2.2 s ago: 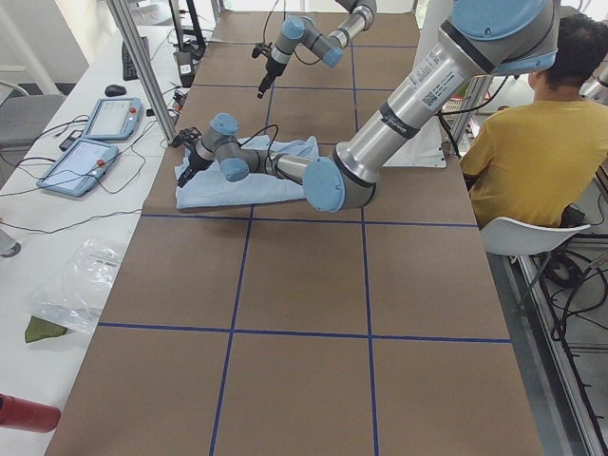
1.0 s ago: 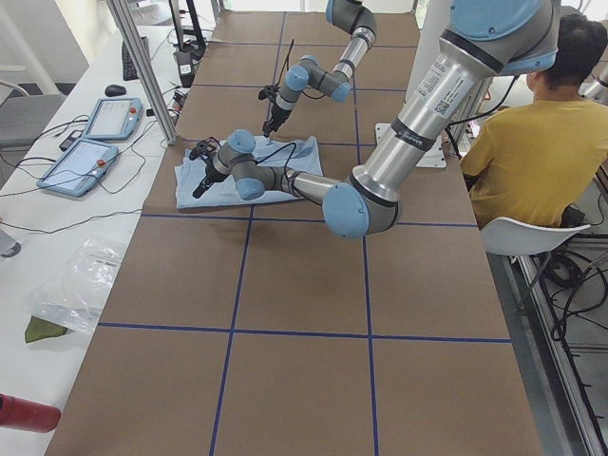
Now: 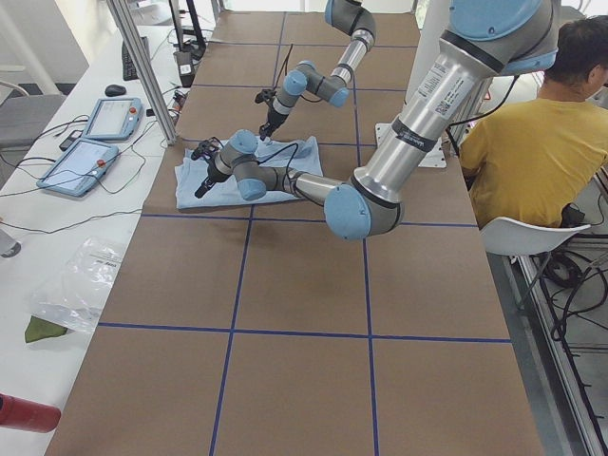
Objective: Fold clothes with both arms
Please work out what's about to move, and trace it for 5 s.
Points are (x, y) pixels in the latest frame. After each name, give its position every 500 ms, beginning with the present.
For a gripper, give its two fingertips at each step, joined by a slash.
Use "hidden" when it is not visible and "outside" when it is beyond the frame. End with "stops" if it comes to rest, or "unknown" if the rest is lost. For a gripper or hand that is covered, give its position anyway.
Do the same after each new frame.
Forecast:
light blue shirt: (247, 174) (247, 174) (247, 174) (251, 170) (256, 164) (262, 156) (266, 150) stops
robot's right gripper: (262, 141)/(268, 137) (264, 142)/(269, 139) (267, 140)/(267, 140) (267, 137)/(267, 137) (281, 121)/(281, 121) (286, 118)/(287, 117) (282, 127)/(287, 118) (295, 133)/(295, 118) (292, 133)/(289, 121) (305, 136)/(301, 121) (309, 140)/(302, 127)

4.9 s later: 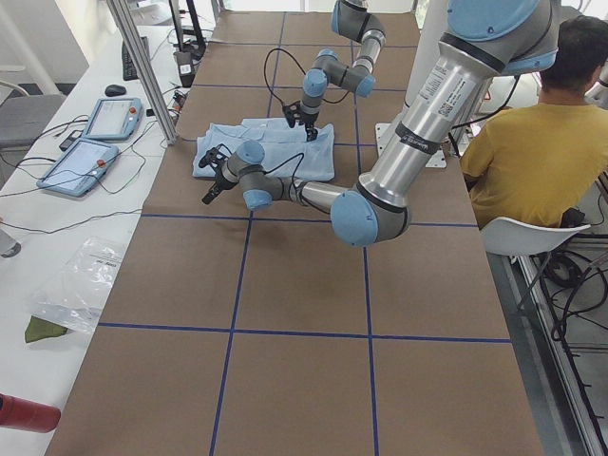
robot's left gripper: (205, 201)/(219, 187) (206, 202)/(219, 187) (206, 202)/(219, 187) (206, 202)/(219, 187) (207, 202)/(220, 187) (208, 204)/(222, 189) (215, 198)/(228, 182) (256, 182)/(266, 163) (315, 165)/(318, 145) (331, 173)/(331, 155) (331, 176)/(331, 160)
robot's right gripper: (309, 141)/(301, 126) (314, 139)/(308, 131) (318, 141)/(313, 134) (317, 138)/(317, 138) (315, 123)/(315, 123) (325, 113)/(324, 113) (317, 118)/(314, 104) (308, 101)/(308, 89) stops

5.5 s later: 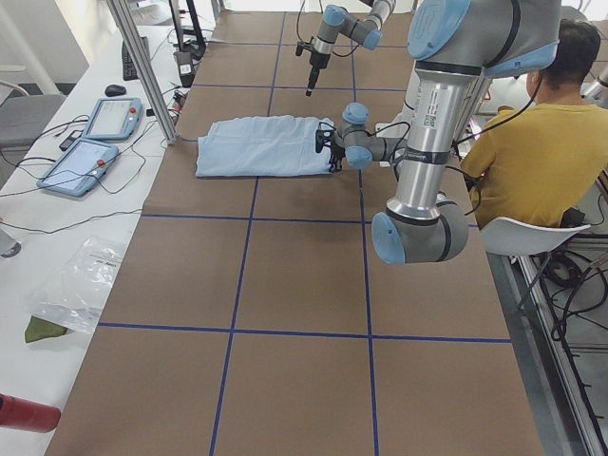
light blue shirt: (268, 146) (268, 146) (268, 146) (268, 146) (268, 146) (268, 146) (268, 146) (268, 146) (272, 146) (284, 144) (296, 142)
robot's left gripper: (331, 171)/(331, 163) (331, 170)/(331, 164) (331, 167)/(331, 167) (331, 166)/(331, 166) (331, 165)/(331, 165) (331, 165)/(331, 165) (331, 165)/(331, 165) (331, 165)/(331, 165) (331, 161)/(331, 161) (337, 142)/(337, 141) (365, 119)/(365, 119)
robot's right gripper: (308, 97)/(310, 88) (310, 99)/(312, 91) (324, 113)/(331, 105) (330, 127)/(342, 120) (328, 134)/(340, 128) (327, 138)/(338, 132) (327, 139)/(335, 135) (329, 138)/(331, 137) (328, 136)/(328, 136) (335, 121)/(335, 121) (359, 103)/(359, 103)

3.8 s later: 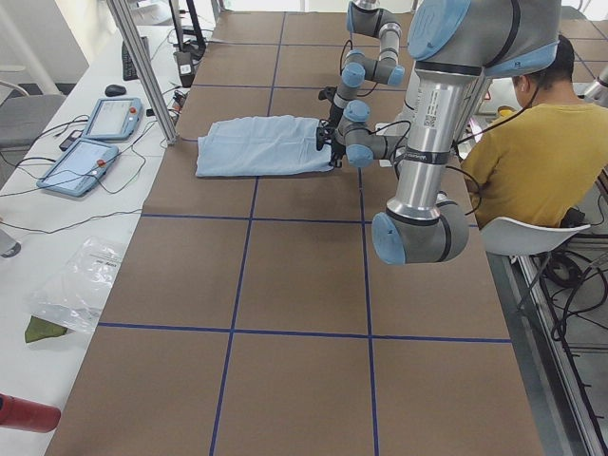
light blue shirt: (268, 146) (280, 144) (292, 142) (304, 141) (297, 143) (291, 145) (285, 147) stops
robot's left gripper: (331, 164)/(331, 164) (334, 148)/(334, 148) (356, 126)/(356, 126) (367, 117)/(367, 116) (339, 120)/(339, 119) (289, 132)/(289, 132) (260, 149)/(260, 148) (252, 166)/(253, 163) (250, 172)/(257, 157) (251, 173)/(261, 157) (258, 175)/(269, 158)
robot's right gripper: (329, 137)/(329, 137) (329, 128)/(329, 128) (354, 109)/(354, 109) (356, 98)/(356, 98) (328, 101)/(328, 101) (298, 110)/(298, 110) (272, 120)/(272, 120) (257, 126)/(260, 123) (246, 126)/(257, 117) (252, 128)/(262, 117) (256, 105)/(263, 93)

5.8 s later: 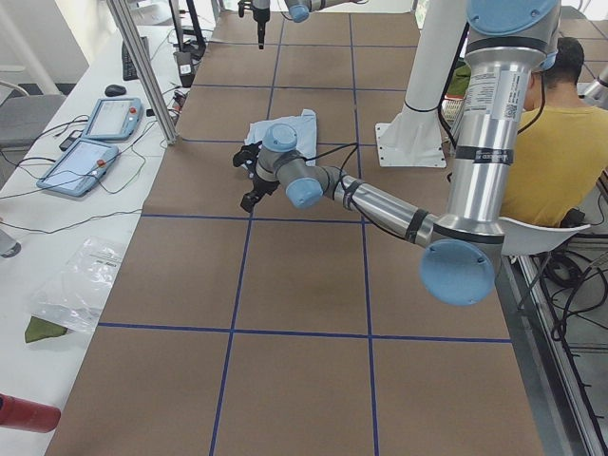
robot's left gripper: (247, 214)/(267, 199) (243, 253)/(264, 233) (242, 295)/(260, 269) (262, 334)/(276, 302) (269, 342)/(280, 309) (272, 338)/(281, 304) (269, 338)/(280, 304) (271, 339)/(281, 305) (276, 343)/(286, 309) (281, 347)/(289, 312) (281, 347)/(290, 313)
robot's right gripper: (263, 47)/(263, 36) (285, 21)/(284, 12) (304, 9)/(304, 0) (307, 7)/outside stops

